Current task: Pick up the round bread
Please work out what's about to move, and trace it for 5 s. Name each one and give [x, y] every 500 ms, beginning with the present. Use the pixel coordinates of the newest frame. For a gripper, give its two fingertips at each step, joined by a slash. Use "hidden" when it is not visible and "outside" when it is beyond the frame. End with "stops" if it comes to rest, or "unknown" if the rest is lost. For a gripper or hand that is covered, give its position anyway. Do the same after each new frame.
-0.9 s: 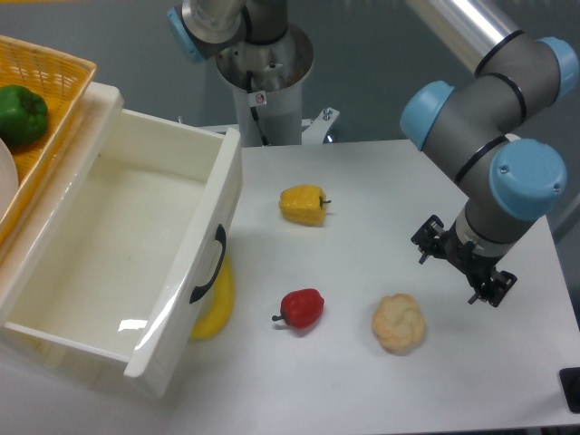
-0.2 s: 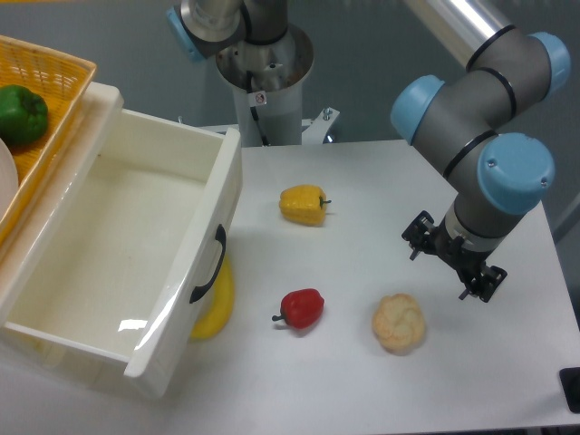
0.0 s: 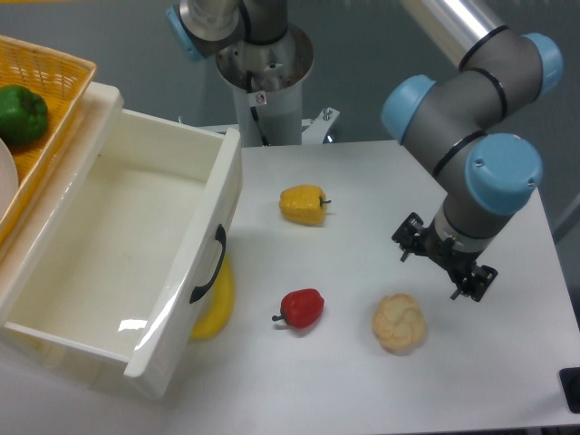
gripper: [455, 292]/[409, 257] [411, 292]/[365, 261] [394, 292]/[350, 265] [386, 287]/[343, 260] [386, 288]/[345, 262] [391, 297]/[349, 271] [408, 305]/[366, 281] [411, 309]/[372, 288] [409, 309]/[374, 292] [405, 309]/[379, 296] [393, 306]/[393, 306]

